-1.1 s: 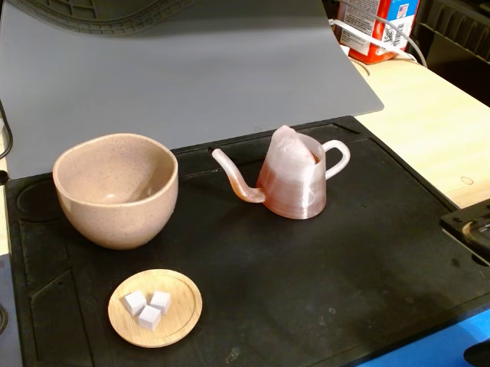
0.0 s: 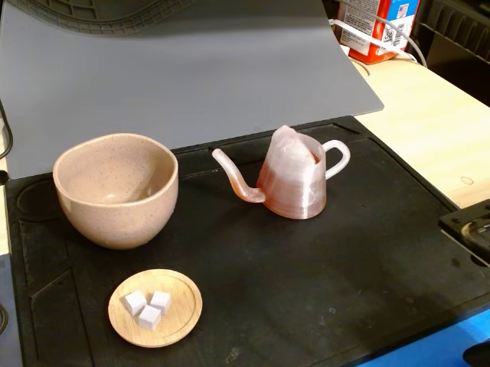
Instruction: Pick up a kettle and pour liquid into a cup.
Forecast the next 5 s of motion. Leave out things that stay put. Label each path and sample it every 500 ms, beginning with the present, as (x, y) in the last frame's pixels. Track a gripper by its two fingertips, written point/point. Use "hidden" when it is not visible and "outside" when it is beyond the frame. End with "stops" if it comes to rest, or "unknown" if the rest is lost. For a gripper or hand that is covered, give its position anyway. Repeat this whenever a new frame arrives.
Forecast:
translucent pink kettle: (289, 174) (289, 174) (289, 174) (289, 174) (289, 174) (289, 174) (290, 170) (291, 163) (264, 129) (239, 121) (233, 115)
gripper: outside (414, 180)/(413, 180) (369, 147)/(346, 156) (336, 140)/(314, 151) (341, 143)/(320, 153) (332, 136)/(312, 149) (339, 142)/(333, 146) (344, 115)/(341, 116) (308, 85)/(306, 87) (291, 71)/(289, 72) (273, 41)/(271, 43)

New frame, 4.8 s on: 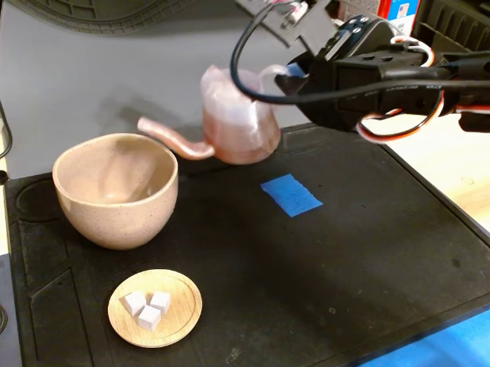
translucent pink kettle: (234, 118) (232, 111) (230, 104) (242, 113) (263, 133) (285, 152) (289, 156) stops
gripper: (282, 63)/(280, 64) (265, 30)/(263, 32) (265, 29)/(264, 31) (290, 40)/(288, 41) (331, 111)/(330, 112) (344, 126)/(342, 127) (343, 126)/(341, 127) (339, 128)/(321, 140) (362, 155)/(343, 168) (429, 146)/(429, 146) outside

